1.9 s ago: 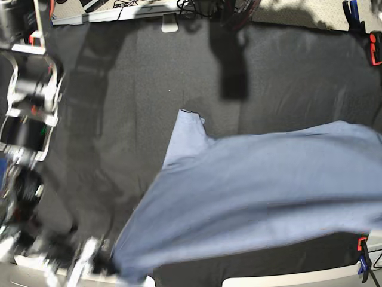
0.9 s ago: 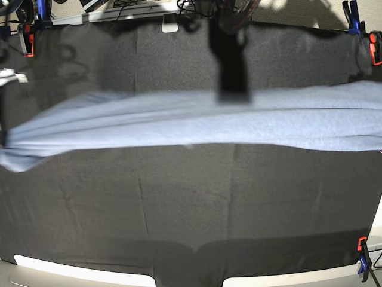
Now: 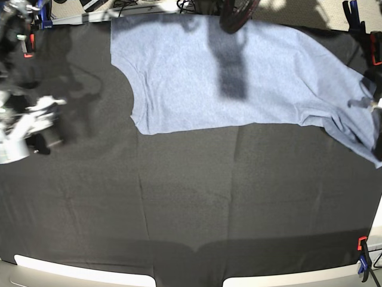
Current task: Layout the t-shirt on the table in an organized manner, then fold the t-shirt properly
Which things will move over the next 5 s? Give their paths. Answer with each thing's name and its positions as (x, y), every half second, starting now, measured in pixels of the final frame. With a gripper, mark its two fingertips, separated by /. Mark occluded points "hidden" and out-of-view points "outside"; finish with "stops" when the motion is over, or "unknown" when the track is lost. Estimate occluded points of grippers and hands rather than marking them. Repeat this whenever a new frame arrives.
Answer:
blue t-shirt: (236, 80) (236, 80) (236, 80) (236, 79) (237, 96) (207, 111) (206, 107) (237, 96) (261, 87) stops
robot's left gripper: outside outside outside (381, 159)/(381, 159) outside/(381, 157) outside outside outside outside (381, 174)/(381, 174) (380, 172)/(380, 172)
robot's right gripper: (59, 149)/(47, 154) (138, 148)/(119, 154) (159, 132)/(140, 139) (160, 130)/(159, 130) (132, 148)/(131, 149) (24, 153)/(23, 153) outside outside (42, 153)/(42, 153) (157, 118)/(138, 128) (171, 123)/(150, 132)

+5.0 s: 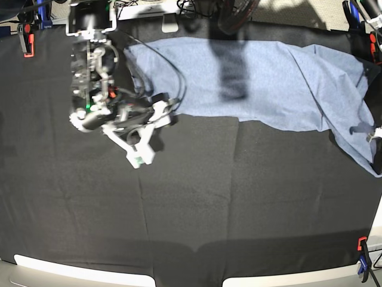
blue t-shirt: (261, 88) (261, 88) (258, 94) (250, 109) (242, 124) (237, 133) (237, 132) (236, 132) (236, 132) (235, 135) (227, 160)
robot's left gripper: (380, 172)/(380, 172) (380, 172)/(380, 172) (380, 172)/(380, 172) (344, 193)/(343, 193) (344, 247)/(344, 247) (354, 231)/(353, 231) stops
robot's right gripper: (171, 123)/(150, 132) (181, 111)/(162, 117) (164, 154)/(164, 154) (144, 234)/(144, 234) (142, 243)/(141, 243) (135, 185)/(119, 186) (146, 186)/(146, 186) (139, 235)/(139, 235) (152, 198)/(137, 202) (157, 192)/(156, 193) (137, 278)/(136, 279)

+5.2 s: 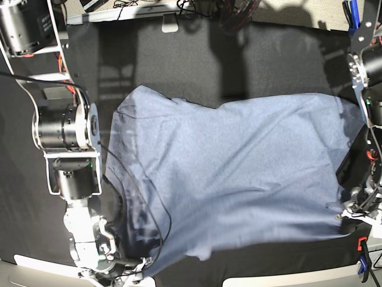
blue t-shirt: (224, 173) (224, 169) (224, 169) (224, 169) (224, 169) (224, 169) (228, 173) (238, 182) (242, 186) stops
robot's left gripper: (348, 230)/(347, 230) (348, 233)/(336, 236) (375, 179)/(366, 182) (375, 127)/(366, 130) (352, 120)/(348, 121) (349, 122)/(349, 122) stops
robot's right gripper: (138, 280)/(128, 282) (140, 266)/(123, 268) (160, 226)/(143, 233) (154, 189)/(136, 196) (156, 155)/(138, 163) (147, 87)/(135, 102) (143, 104)/(141, 106) (136, 183)/(136, 183) (178, 196)/(163, 203) (157, 193)/(142, 196) (167, 169)/(154, 171)

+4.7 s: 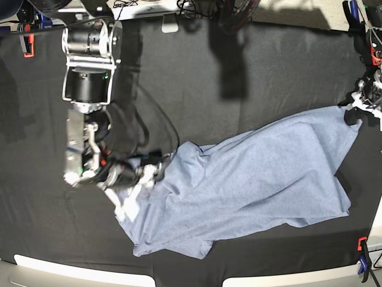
blue t-shirt: (242, 186) (242, 186) (235, 175) (228, 164) (220, 149) (219, 138) (219, 128) (219, 127) (221, 136) (224, 153) (224, 156)
robot's left gripper: (348, 123)/(348, 123) (348, 123)/(348, 123) (351, 139)/(351, 139) (354, 141)/(353, 141) (354, 82)/(354, 82) (353, 65)/(353, 65) (357, 51)/(356, 51) (357, 40)/(357, 40) (367, 80)/(366, 80) (366, 101)/(366, 101) (357, 118)/(357, 118)
robot's right gripper: (157, 185)/(143, 187) (174, 173)/(171, 174) (152, 197)/(151, 198) (138, 164)/(137, 164) (77, 90)/(76, 91) (81, 46)/(80, 47) (83, 47)/(82, 47) (84, 47)/(83, 48) (81, 75)/(80, 75) (122, 110)/(121, 110) (143, 138)/(142, 138)

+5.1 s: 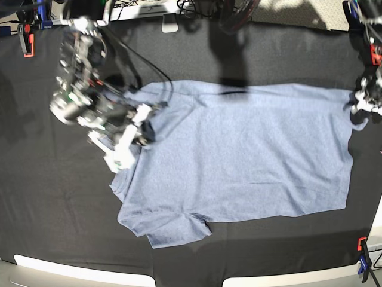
blue t-shirt: (224, 157) (224, 160) (224, 161) (224, 161) (224, 161) (224, 161) (224, 161) (224, 161) (223, 160) (215, 149) (211, 112)
robot's left gripper: (356, 122)/(356, 122) (358, 131)/(358, 131) (354, 132)/(354, 132) (367, 125)/(357, 128) (360, 104)/(351, 108) (344, 105)/(344, 105) (344, 104)/(344, 105) (344, 104)/(344, 104) (344, 104)/(344, 104) (339, 85)/(339, 85) (360, 65)/(359, 65)
robot's right gripper: (148, 142)/(147, 143) (138, 157)/(137, 157) (124, 157)/(123, 158) (118, 150)/(108, 152) (107, 149)/(96, 152) (118, 128)/(108, 132) (127, 74)/(121, 82) (113, 90)/(107, 98) (104, 102)/(104, 102) (81, 73)/(80, 74) (67, 37)/(66, 38)

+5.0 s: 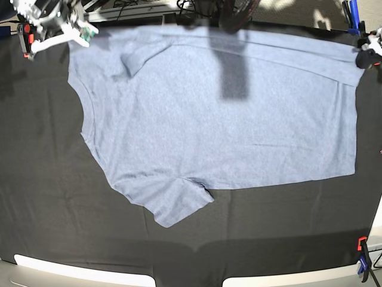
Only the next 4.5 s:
robot's left gripper: (360, 65)/(359, 65) (365, 62)/(356, 62) outside/(379, 96) (365, 156)/(353, 158) (368, 165)/(357, 170) (346, 166)/(337, 168) (336, 165)/(336, 165) (337, 160)/(336, 160) stops
robot's right gripper: (67, 37)/(66, 38) (66, 32)/(56, 44) (86, 76)/(72, 87) (93, 137)/(76, 143) (96, 152)/(78, 157) (97, 178)/(78, 182) (117, 205)/(102, 206) (137, 197)/(122, 199) (133, 185)/(127, 186) (131, 202)/(118, 205)

